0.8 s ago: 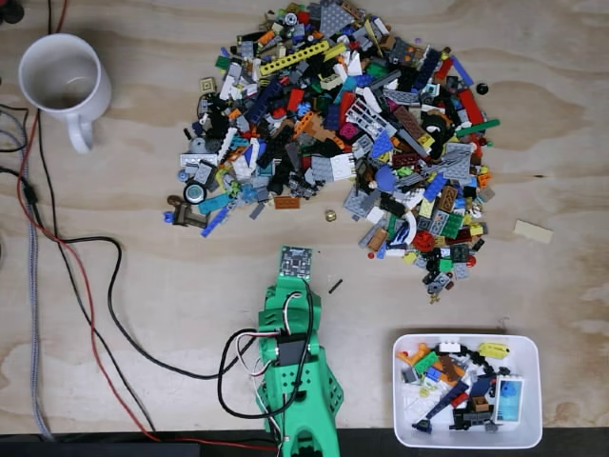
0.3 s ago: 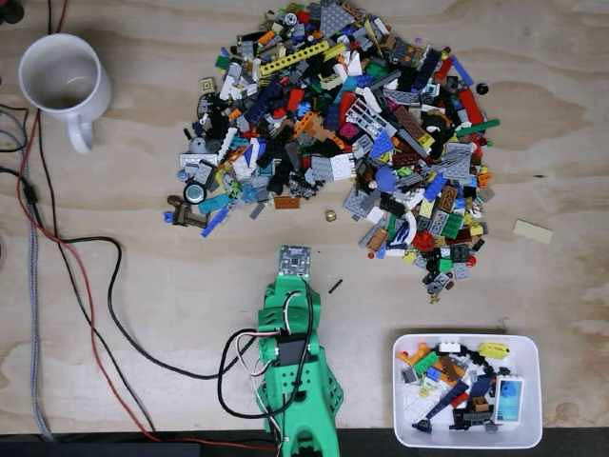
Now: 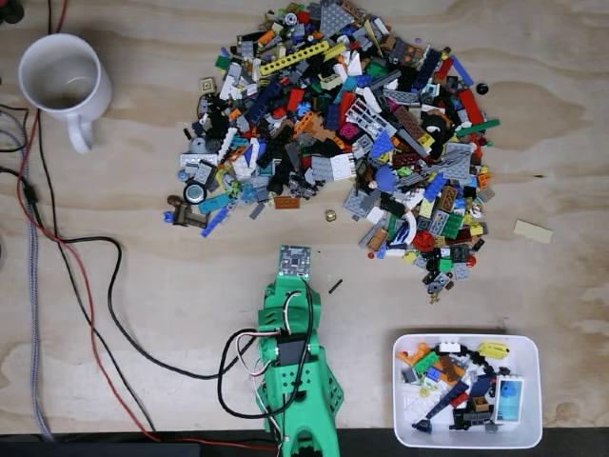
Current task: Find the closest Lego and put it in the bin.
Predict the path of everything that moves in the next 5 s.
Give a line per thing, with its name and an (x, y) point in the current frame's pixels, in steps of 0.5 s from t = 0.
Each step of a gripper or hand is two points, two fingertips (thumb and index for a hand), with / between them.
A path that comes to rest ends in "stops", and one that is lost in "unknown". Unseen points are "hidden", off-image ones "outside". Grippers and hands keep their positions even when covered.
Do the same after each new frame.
human hand: outside outside outside outside (87, 454)/(116, 455) (85, 453)/(116, 455) (91, 452)/(125, 455) (94, 450)/(131, 455) (93, 449)/(130, 455) (95, 450)/(128, 455) outside
gripper: (289, 289)/(289, 289) (296, 283)/(296, 283) (312, 258)/(315, 253) (323, 234)/(331, 223) (330, 235)/(340, 223) (330, 236)/(336, 229) (330, 229)/(335, 223) (338, 228)/(345, 219) (333, 225)/(338, 219) (341, 223)/(345, 217) (410, 247)/(417, 242)

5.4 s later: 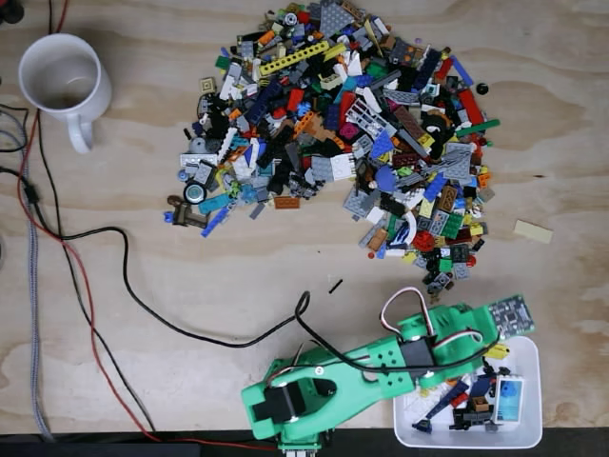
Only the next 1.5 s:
gripper: (461, 335)/(469, 333) (444, 374)/(457, 373) (432, 308)/(432, 308) (307, 274)/(307, 274)

